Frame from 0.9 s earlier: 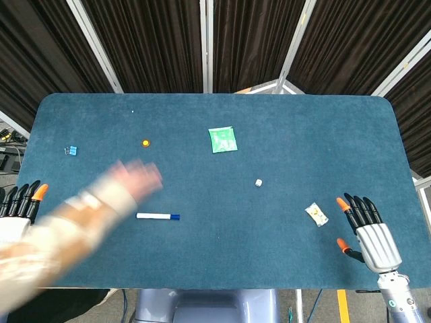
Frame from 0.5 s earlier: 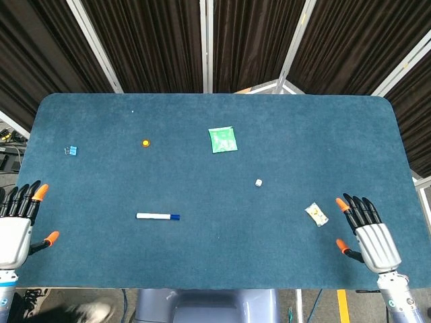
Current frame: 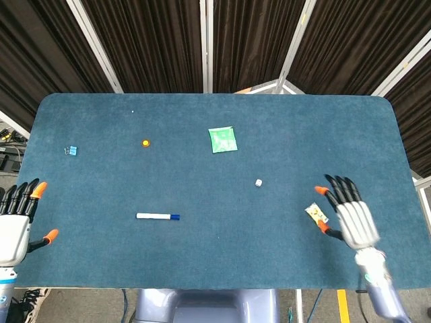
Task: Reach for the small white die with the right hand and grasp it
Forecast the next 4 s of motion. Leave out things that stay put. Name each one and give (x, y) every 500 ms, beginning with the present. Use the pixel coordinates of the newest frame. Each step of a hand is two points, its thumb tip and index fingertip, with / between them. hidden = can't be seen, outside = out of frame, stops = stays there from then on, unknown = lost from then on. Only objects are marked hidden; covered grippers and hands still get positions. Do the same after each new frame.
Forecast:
right robot hand: (319, 221)/(316, 188) (277, 192)/(275, 170) (261, 191)/(260, 170) (259, 188)/(259, 166) (256, 186)/(256, 168) (258, 185)/(258, 169) (260, 184)/(260, 174) (259, 182)/(260, 175) (263, 184)/(264, 176)

